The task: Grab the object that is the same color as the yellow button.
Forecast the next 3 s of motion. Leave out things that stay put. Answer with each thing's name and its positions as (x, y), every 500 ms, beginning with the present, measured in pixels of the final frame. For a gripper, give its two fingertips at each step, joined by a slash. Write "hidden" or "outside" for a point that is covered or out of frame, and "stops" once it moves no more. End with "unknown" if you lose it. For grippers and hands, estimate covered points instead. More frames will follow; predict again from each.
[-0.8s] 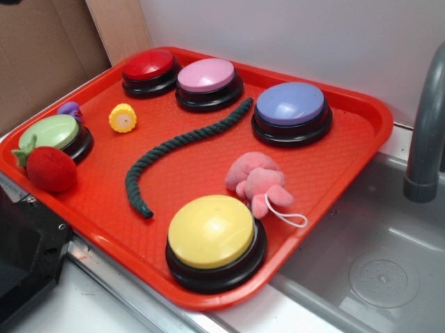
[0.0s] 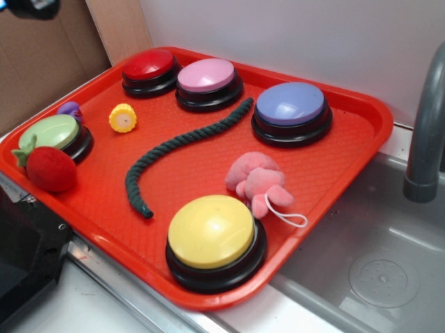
robot's right gripper: (9, 13)/(50, 18) (73, 54)/(118, 56) (103, 97)/(150, 95) (106, 112)/(153, 111) (113, 120)/(157, 118) (123, 120)/(153, 118) (117, 101)/(147, 98)

